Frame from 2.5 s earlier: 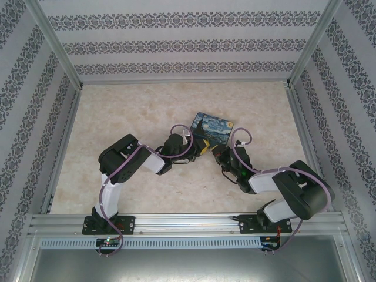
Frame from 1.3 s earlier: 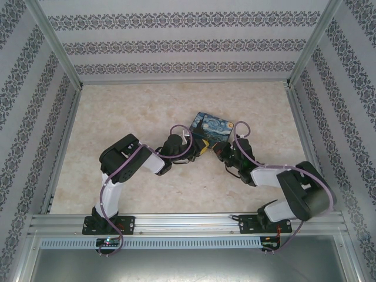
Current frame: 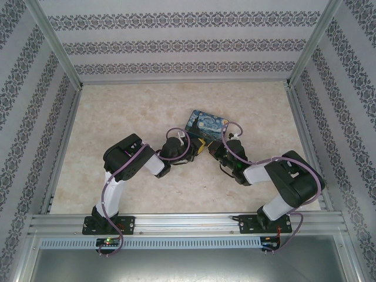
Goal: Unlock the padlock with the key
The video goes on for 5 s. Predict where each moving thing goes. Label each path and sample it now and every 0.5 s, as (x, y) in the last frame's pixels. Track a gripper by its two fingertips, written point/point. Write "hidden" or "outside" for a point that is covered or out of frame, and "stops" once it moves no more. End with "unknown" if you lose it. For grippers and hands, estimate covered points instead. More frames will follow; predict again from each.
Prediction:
robot's right gripper: (209, 144)/(209, 144) (209, 143)/(209, 143) (209, 140)/(209, 140) (209, 138)/(209, 139) (208, 137)/(209, 137) (209, 136)/(209, 136) (207, 138)/(208, 139) (206, 140)/(206, 141) (203, 139)/(204, 141) (211, 138)/(214, 146) (213, 145)/(223, 146)

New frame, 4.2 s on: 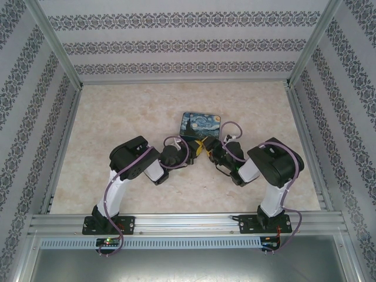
Starry Night tin box: (200, 127) (207, 131) (211, 132) (213, 133) (214, 133) (213, 132) (211, 130) (210, 130) (209, 131) (205, 127) (201, 123)
small blue padlock: (204, 144) (206, 148) (208, 150) (209, 151) hidden hidden hidden hidden hidden (201, 145) (201, 141)
small silver key: hidden (206, 153) hidden hidden hidden hidden hidden hidden hidden (200, 152) (200, 148)
robot's left gripper: (201, 145)/(201, 145) (205, 149)/(206, 148) (208, 149)/(208, 148) (208, 150)/(209, 150) (207, 151)/(208, 150) (206, 150)/(207, 149) (204, 148)/(205, 147) (204, 148)/(204, 148) (204, 150)/(204, 149) (196, 155)/(201, 150) (183, 152)/(195, 143)
robot's right gripper: (203, 140)/(205, 146) (212, 136)/(219, 142) (210, 153)/(218, 151) (208, 155)/(214, 152) (205, 156)/(212, 153) (207, 154)/(211, 151) (207, 150)/(209, 149) (207, 151)/(207, 150) (203, 149)/(210, 149) (203, 141)/(213, 144) (203, 131)/(213, 134)

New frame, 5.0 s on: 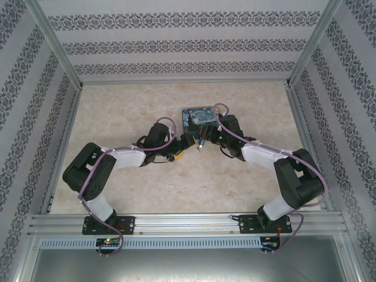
small blue padlock: (201, 141) (202, 141) (202, 141) (201, 141) (201, 141) (205, 140) (209, 140) (212, 140) (220, 134) (227, 138) (230, 146)
small silver key: (200, 148) (200, 148) (199, 148) (198, 147) (198, 146) (200, 146) (203, 146) (206, 145) (215, 138) (221, 142) (224, 150)
robot's left gripper: (184, 153)/(195, 144) (170, 115)/(188, 112) (166, 111)/(185, 112) (166, 114)/(185, 115) (167, 113)/(186, 114) (167, 119)/(186, 120) (173, 124)/(192, 127) (175, 124)/(194, 127) (176, 123)/(195, 127) (177, 123)/(196, 127) (176, 126)/(195, 130)
robot's right gripper: (203, 131)/(213, 134) (206, 142)/(213, 145) (204, 142)/(209, 144) (201, 141)/(205, 143) (201, 143)/(201, 143) (206, 143)/(206, 143) (209, 144)/(209, 144) (213, 141)/(213, 142) (217, 137)/(217, 137) (225, 139)/(226, 140) (229, 143)/(235, 153)

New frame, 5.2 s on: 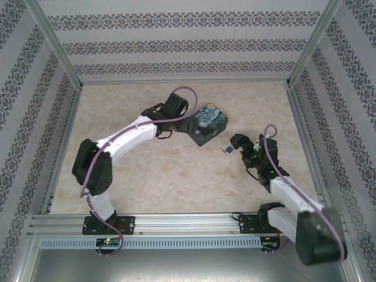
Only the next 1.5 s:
robot's left gripper: (172, 122)/(193, 125) (131, 115)/(154, 118) (100, 135)/(121, 132) (111, 137)/(131, 136)
robot's right gripper: (232, 138)/(240, 151) (258, 114)/(276, 126) (254, 136)/(275, 142) (246, 128)/(266, 130)

